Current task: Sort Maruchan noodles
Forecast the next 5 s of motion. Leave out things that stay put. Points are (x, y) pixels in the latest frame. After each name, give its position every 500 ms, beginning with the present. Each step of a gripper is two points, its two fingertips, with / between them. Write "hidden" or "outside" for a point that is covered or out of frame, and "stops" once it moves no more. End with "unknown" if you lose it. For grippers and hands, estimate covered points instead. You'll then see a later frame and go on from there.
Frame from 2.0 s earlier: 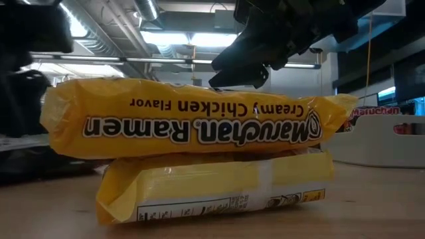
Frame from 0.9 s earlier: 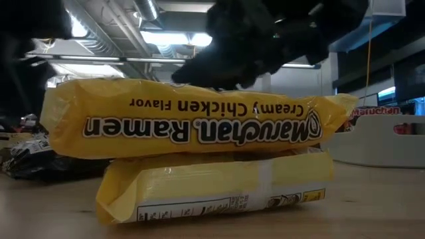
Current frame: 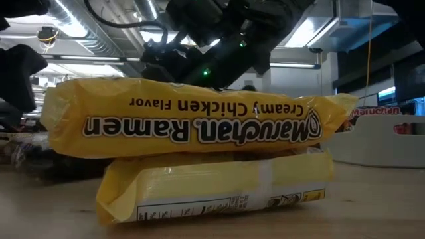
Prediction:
yellow creamy chicken ramen packet: (196, 119) (196, 119) (196, 119) (196, 119) (196, 119) (218, 117) (241, 114) (247, 113) stops
yellow creamy chicken ramen packet: (214, 185) (214, 185) (214, 185) (214, 185) (214, 185) (235, 189) (257, 193) (262, 194) stops
black spicy beef noodle packet: (80, 158) (76, 158) (70, 158) (83, 157) (96, 155) (88, 130) (79, 105) (118, 65) (135, 39) (148, 35) (135, 34)
robot's left gripper: (30, 109)/outside (46, 122)/outside (33, 136)/outside (62, 149)/(13, 173) (79, 143)/(42, 164) (91, 105)/(54, 125) (84, 61)/(40, 73) (88, 58)/(45, 72) (132, 35)/(106, 56) (137, 29)/(127, 37) (132, 17)/(121, 18)
robot's right gripper: (126, 142)/(139, 142) (133, 160)/(146, 157) (111, 113)/(126, 132) (118, 141)/(140, 169) (103, 126)/(129, 167) (105, 128)/(114, 148) (119, 106)/(121, 120) (154, 72)/(153, 83) (154, 48)/(152, 60) (150, 45)/(147, 57) (168, 41)/(160, 69)

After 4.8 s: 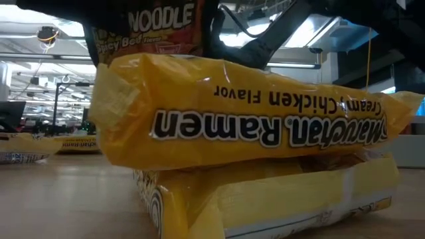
black spicy beef noodle packet: (149, 25) (114, 46) (96, 101) hidden hidden hidden hidden hidden hidden (262, 73) (305, 74)
robot's left gripper: (136, 24)/(128, 29) (105, 45)/(94, 44) (83, 93)/(83, 98) (120, 90)/(123, 88) (155, 92)/(155, 89) (160, 104)/(161, 102) (166, 97)/(166, 94) (170, 92)/(170, 89) (170, 92)/(171, 90) (170, 87)/(171, 83) (170, 88)/(171, 83)
robot's right gripper: (164, 35)/(157, 58) (168, 62)/(162, 85) (155, 82)/(152, 96) (200, 85)/(199, 93) (204, 60)/(200, 70) (180, 62)/(181, 68) (174, 81)/(177, 89) (175, 84)/(177, 91) (177, 87)/(178, 91) (225, 71)/(225, 74) (293, 62)/(292, 65)

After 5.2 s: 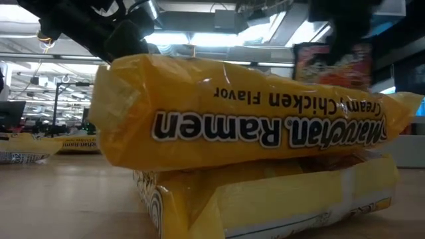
yellow creamy chicken ramen packet: (247, 113) (247, 113) (247, 113) (247, 113) (247, 113) (247, 113) (247, 113) (253, 113) (267, 114) (269, 123) (265, 129)
black spicy beef noodle packet: (333, 74) (362, 100) (390, 125) (392, 129) stops
robot's left gripper: (170, 88)/(171, 83) (170, 88)/(171, 83) (171, 86)/(173, 80) (171, 86)/(173, 79) (172, 83)/(173, 73) (165, 85)/(161, 66) (115, 114)/(97, 84) (88, 137)/(33, 88) (152, 136)/(134, 89) (170, 111)/(156, 49) (121, 165)/(104, 116)
robot's right gripper: (326, 65)/(324, 69) (381, 88)/(378, 91) (376, 118)/(374, 119) (385, 127)/(381, 126) (341, 76)/(340, 88) (313, 42)/(295, 73) (370, 101)/(331, 133) (390, 91)/(335, 143) (364, 68)/(319, 128) (330, 34)/(296, 104) (316, 28)/(285, 96)

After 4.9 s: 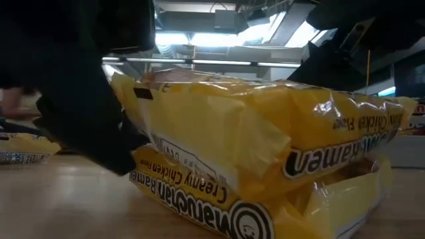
yellow creamy chicken ramen packet: (262, 129) (274, 126) (278, 125) (261, 125) (246, 128) (236, 131) (209, 122) (178, 101) (185, 119) (194, 119) (185, 114)
yellow creamy chicken ramen packet: (264, 194) (264, 194) (264, 194) (273, 193) (269, 191) (274, 189) (274, 188) (270, 186) (273, 187) (267, 182) (261, 180)
robot's left gripper: (126, 166)/(109, 122) (141, 130)/(134, 72) (153, 117)/(151, 64) (146, 123)/(140, 70) (154, 128)/(149, 78) (159, 125)/(153, 77) (148, 109)/(136, 53) (151, 65)/(138, 7) (143, 84)/outside (173, 100)/(171, 56) (174, 88)/(166, 48)
robot's right gripper: (315, 27)/(285, 95) (354, 78)/(317, 125) (348, 78)/(320, 134) (316, 9)/(291, 106) (265, 14)/(260, 96) (249, 54)/(251, 107) (251, 71)/(250, 87) (246, 71)/(246, 85) stops

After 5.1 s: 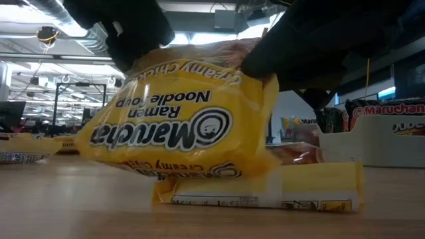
yellow creamy chicken ramen packet: (183, 113) (186, 104) (207, 83) (218, 65) (190, 52) (161, 21) hidden hidden hidden hidden hidden
yellow creamy chicken ramen packet: (260, 179) (256, 177) (284, 175) (309, 174) stops
robot's left gripper: (177, 81)/(169, 43) (189, 73)/(177, 47) (179, 76)/(166, 50) (171, 64)/(158, 39) (150, 55)/(132, 23) outside outside outside outside outside (102, 11)/outside
robot's right gripper: (245, 74)/(244, 87) (240, 75)/(239, 86) (215, 35)/(215, 47) outside outside outside/(284, 13) outside outside outside outside outside

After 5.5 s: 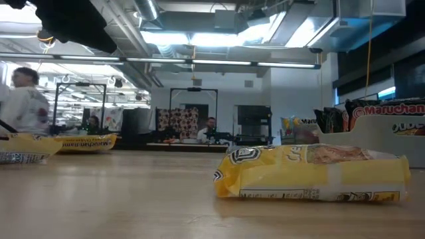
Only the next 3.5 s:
robot's left gripper: (115, 47)/(104, 27) (116, 46)/(105, 26) (117, 44)/(106, 24) (125, 27)/(111, 0) (125, 26)/outside (125, 26)/outside (130, 31)/(121, 4) (169, 52)/(167, 18)
robot's right gripper: outside outside outside outside outside outside outside (323, 45)/(317, 58)

